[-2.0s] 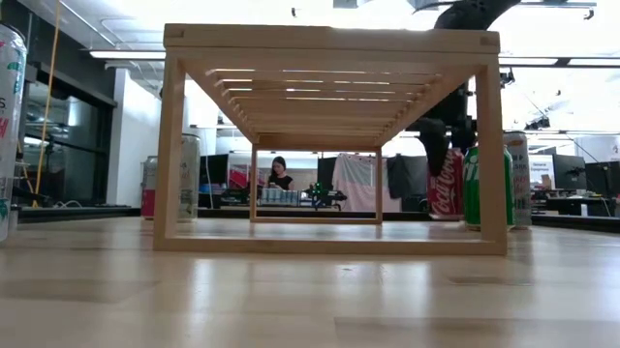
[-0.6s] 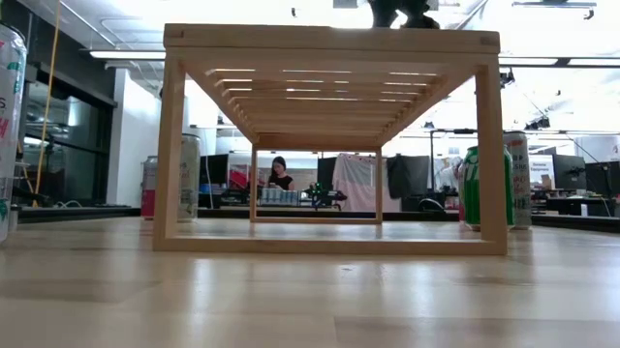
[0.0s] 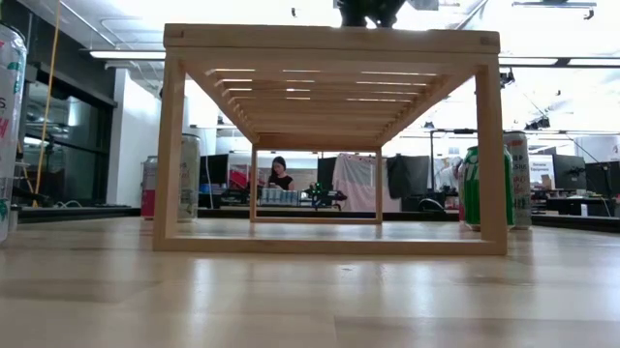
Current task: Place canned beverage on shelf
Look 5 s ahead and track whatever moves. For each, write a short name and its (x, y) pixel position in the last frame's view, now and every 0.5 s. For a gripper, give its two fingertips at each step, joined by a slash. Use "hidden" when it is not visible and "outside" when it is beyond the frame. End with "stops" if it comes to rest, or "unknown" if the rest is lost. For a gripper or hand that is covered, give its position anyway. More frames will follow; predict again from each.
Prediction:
red Coca-Cola can: hidden hidden (340, 2) (354, 7) (347, 19) hidden hidden hidden hidden hidden hidden
robot's right gripper: (337, 56)/(355, 69) (346, 51)/(361, 68) outside/(356, 15) outside/(374, 0) (338, 13)/(353, 29) (337, 50)/(356, 60) (325, 73)/(343, 83) (324, 73)/(346, 84) (319, 67)/(341, 80) (348, 48)/(366, 60) (400, 73)/(415, 74)

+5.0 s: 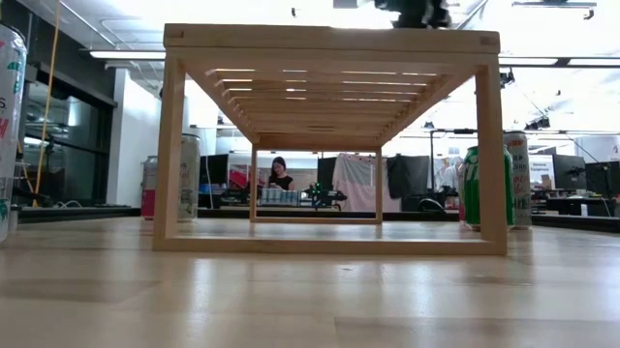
robot's right gripper: (400, 73)/(415, 74) (351, 66)/(368, 87) (319, 85)/(342, 96) (314, 83)/(336, 93) (314, 69)/(332, 80) (297, 87)/(315, 95) (296, 89)/(314, 97) (294, 93)/(319, 103) (365, 68)/(383, 77) (421, 69)/(442, 82) (448, 93)/(483, 100)

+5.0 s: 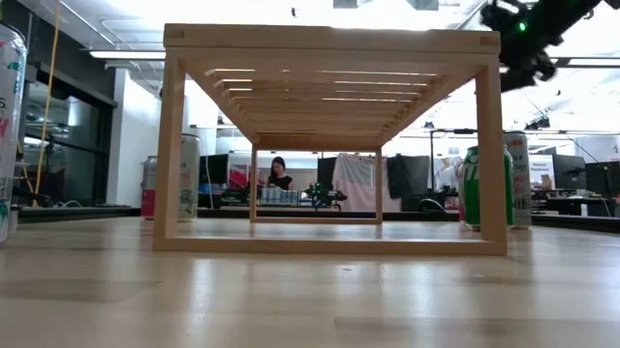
robot's right gripper: (448, 93)/(483, 100) (479, 136)/(522, 141) (476, 144)/(519, 150) (476, 144)/(519, 150) (453, 83)/(489, 93) outside/(444, 8) outside outside outside outside outside

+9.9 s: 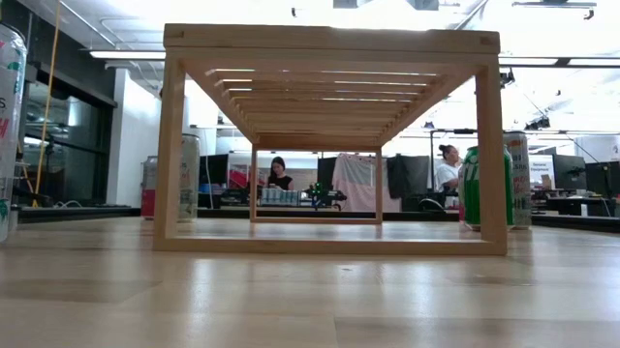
red Coca-Cola can: hidden hidden hidden hidden hidden hidden hidden (548, 54) (462, 12) (364, 2) (300, 0)
robot's right gripper: outside outside outside outside outside outside outside (548, 13)/(578, 37) outside outside outside

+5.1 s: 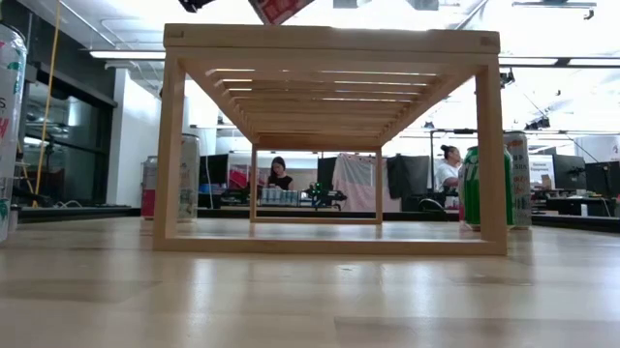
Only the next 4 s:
red Coca-Cola can: (289, 0) (280, 0) (281, 0) (281, 0) (276, 0) (272, 0) (276, 1) (279, 2) (282, 3)
robot's right gripper: outside outside outside outside outside outside/(396, 11) (326, 2)/(349, 23) outside outside

